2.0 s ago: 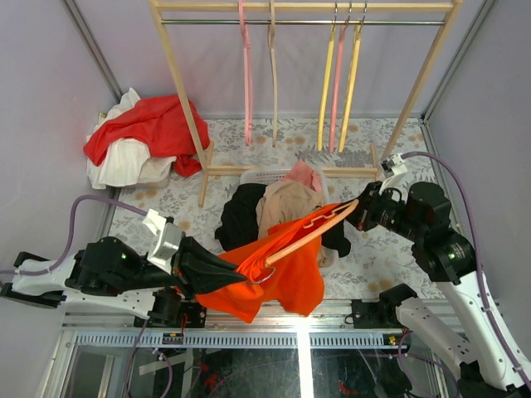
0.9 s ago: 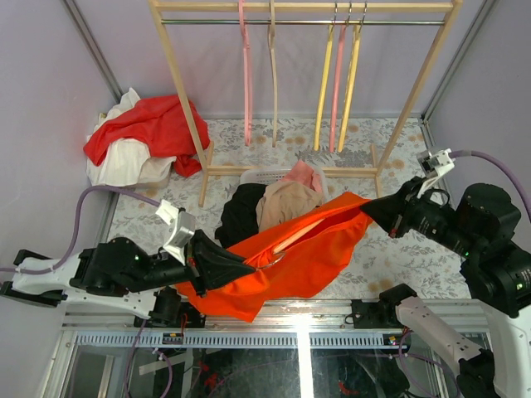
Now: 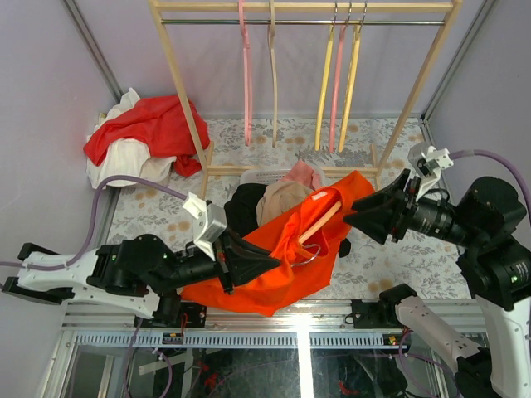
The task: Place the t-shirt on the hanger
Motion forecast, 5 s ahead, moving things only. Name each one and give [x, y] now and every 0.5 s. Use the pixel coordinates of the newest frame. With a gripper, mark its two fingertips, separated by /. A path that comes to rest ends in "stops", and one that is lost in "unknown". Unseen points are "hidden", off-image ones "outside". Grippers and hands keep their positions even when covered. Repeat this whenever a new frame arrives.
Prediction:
orange t-shirt: [284, 251] [264, 251] [253, 265] [254, 274] [255, 277] [256, 277] [257, 277] [250, 279] [247, 266] [247, 262] [247, 276]
peach hanger with metal hook: [292, 235] [256, 235] [251, 252] [255, 260] [257, 263] [259, 262] [261, 260] [258, 256] [253, 242] [253, 239] [256, 256]
robot's left gripper: [283, 261]/[283, 261] [235, 258]/[235, 258] [224, 272]/[224, 272] [231, 280]/[231, 280] [236, 281]/[236, 281] [240, 281]/[240, 281] [240, 273]/[240, 273] [244, 264]/[244, 264] [235, 252]/[235, 252] [234, 252]/[234, 252] [244, 271]/[244, 271]
robot's right gripper: [342, 213]/[348, 201] [338, 207]/[345, 193] [331, 192]/[341, 177] [327, 209]/[331, 190] [326, 227]/[327, 205] [321, 228]/[321, 207] [318, 227]/[317, 213] [292, 233]/[292, 221] [292, 227]/[294, 218] [309, 241]/[312, 215] [302, 227]/[310, 199]

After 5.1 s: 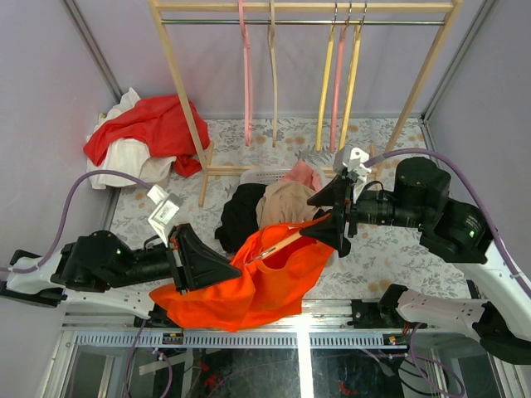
orange t-shirt: [247, 281] [246, 284] [252, 286] [270, 283] [279, 267] [289, 261] [290, 260] [292, 260] [292, 260] [289, 258] [286, 253]
peach hanger with metal hook: [257, 262] [258, 267] [264, 269] [273, 250] [283, 225] [288, 216] [292, 215] [294, 216] [294, 216] [296, 219] [299, 218]
robot's left gripper: [246, 275]/[246, 275] [244, 279]/[244, 279] [245, 275]/[245, 275] [234, 241]/[237, 247] [230, 216]/[245, 224] [258, 232]/[266, 235] [243, 223]/[244, 223] [243, 219]/[250, 222] [253, 226]/[259, 229] [250, 212]/[250, 212] [222, 175]/[222, 175]
robot's right gripper: [298, 230]/[305, 201] [301, 251]/[301, 221] [294, 247]/[293, 239] [302, 237]/[302, 236] [322, 219]/[322, 218] [323, 212]/[323, 211] [330, 212]/[330, 211] [331, 213]/[332, 212] [332, 213]/[333, 212] [334, 214]/[335, 213] [343, 219]/[344, 218]

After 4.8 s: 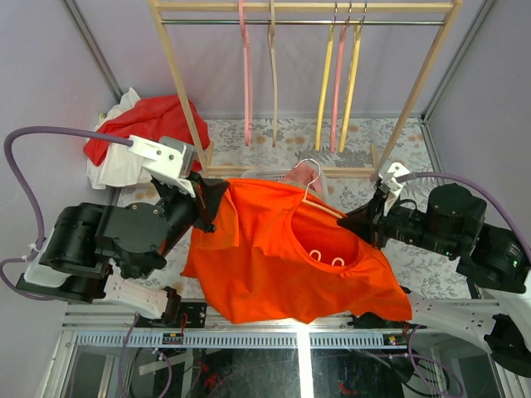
orange t-shirt: [286, 255] [286, 249] [286, 242] [301, 218] [307, 225] [313, 233] [311, 235] [312, 235] [319, 230] [323, 234] [315, 259]
peach hanger with metal hook: [298, 221] [302, 213] [305, 206] [319, 188] [321, 192] [334, 202] [335, 203] [341, 198] [348, 185] [341, 187] [314, 218]
robot's left gripper: [230, 179]/[230, 179] [203, 171]/[203, 171] [187, 147]/[187, 147] [152, 166]/[160, 167] [195, 207]/[210, 215] [213, 211]/[223, 218] [197, 196]/[197, 196] [187, 197]/[187, 197] [229, 222]/[229, 222] [202, 203]/[209, 207] [225, 182]/[247, 200]
robot's right gripper: [337, 217]/[337, 216] [362, 215]/[362, 214] [349, 202]/[349, 201] [360, 183]/[361, 182] [368, 189]/[368, 188] [375, 198]/[375, 197] [377, 202]/[378, 201] [383, 200]/[384, 199] [391, 185]/[392, 184] [384, 189]/[385, 188] [355, 215]/[356, 213]

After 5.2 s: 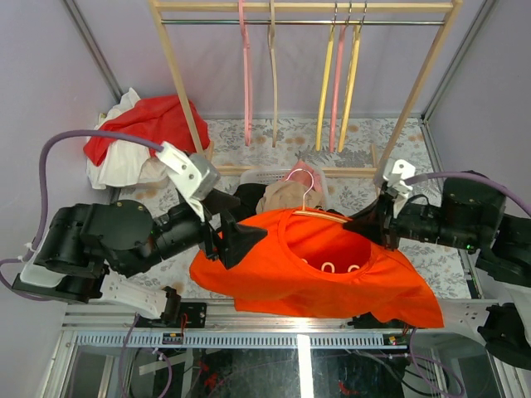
orange t-shirt: [312, 269] [317, 271] [320, 273] [313, 269] [304, 266] [304, 263] [301, 263] [307, 263] [319, 258] [323, 267] [320, 281]
peach hanger with metal hook: [303, 230] [311, 234] [314, 235] [310, 230] [304, 227] [303, 222] [304, 225] [313, 227] [331, 226] [351, 242] [360, 265]
robot's left gripper: [246, 200]/[270, 226] [267, 204]/[290, 230] [277, 197]/[290, 221] [288, 222]/[291, 243] [283, 225]/[284, 226] [281, 215]/[282, 216] [283, 224]/[284, 226] [285, 219]/[286, 223] [270, 188]/[279, 206] [199, 181]/[216, 193] [208, 207]/[220, 229]
robot's right gripper: [340, 220]/[340, 219] [349, 226]/[350, 225] [351, 229]/[351, 228] [347, 222]/[348, 220] [342, 218]/[343, 216] [331, 187]/[342, 166] [297, 179]/[310, 163] [305, 183]/[305, 183] [334, 186]/[334, 186] [389, 216]/[389, 216] [366, 236]/[366, 236]

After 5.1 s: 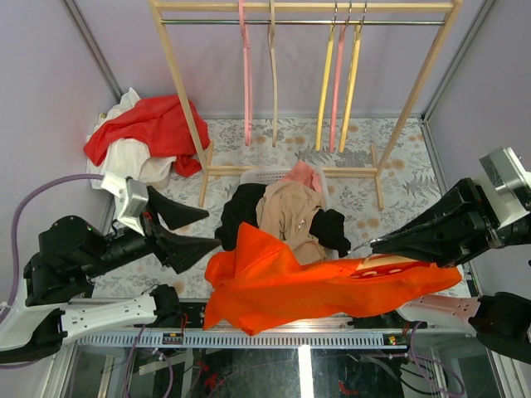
orange t-shirt: [319, 283] [319, 298] [319, 300] [313, 288] [300, 263] [289, 242] [293, 236] [306, 255] [309, 267] [307, 268] [298, 264]
peach hanger with metal hook: [361, 268] [369, 284] [369, 284] [365, 273] [358, 243] [348, 213] [331, 203] [319, 224] [321, 240] [321, 241] [316, 233]
robot's left gripper: [215, 215]/[225, 240] [227, 256]/[223, 288] [241, 278]/[236, 298] [219, 270]/[219, 270] [162, 229]/[162, 229] [141, 205]/[141, 205] [156, 193]/[158, 197] [211, 177]/[220, 192] [266, 216]/[271, 239] [278, 232]/[277, 253] [290, 244]/[290, 246]
robot's right gripper: [367, 240]/[367, 240] [380, 259]/[380, 259] [381, 262]/[381, 262] [371, 246]/[371, 246] [362, 206]/[362, 206] [372, 166]/[372, 166] [332, 163]/[332, 163] [317, 195]/[317, 195] [321, 216]/[321, 216] [319, 216]/[319, 216] [316, 206]/[316, 206]

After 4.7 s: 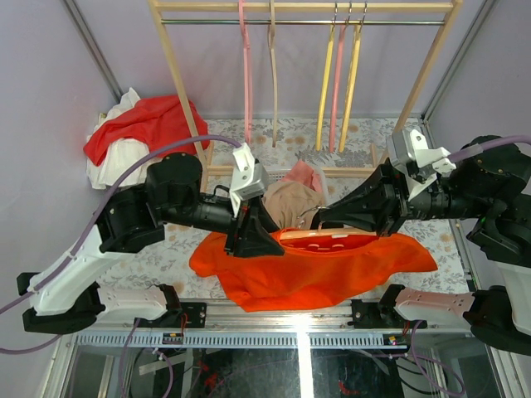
orange t-shirt: [305, 266] [292, 263] [286, 259] [279, 261] [271, 262] [293, 264] [351, 241] [414, 189] [432, 180] [391, 152] [386, 149]
peach hanger with metal hook: [320, 239] [313, 229] [297, 230] [294, 231] [289, 236] [305, 229] [369, 185] [485, 150] [478, 136] [417, 106] [420, 99]
robot's left gripper: [288, 239]/[288, 248] [285, 240]/[285, 242] [267, 242]/[267, 244] [267, 245]/[266, 247] [261, 248]/[261, 251] [269, 241]/[269, 243] [243, 167]/[249, 178] [234, 157]/[238, 164] [236, 161]/[240, 166] [221, 171]/[223, 176] [229, 180]/[231, 184]
robot's right gripper: [318, 211]/[318, 211] [316, 210]/[316, 199] [372, 223]/[380, 193] [349, 212]/[352, 203] [335, 221]/[338, 208] [332, 227]/[332, 226] [406, 183]/[408, 181] outside outside [432, 113]/[436, 112] [442, 113]/[445, 112]

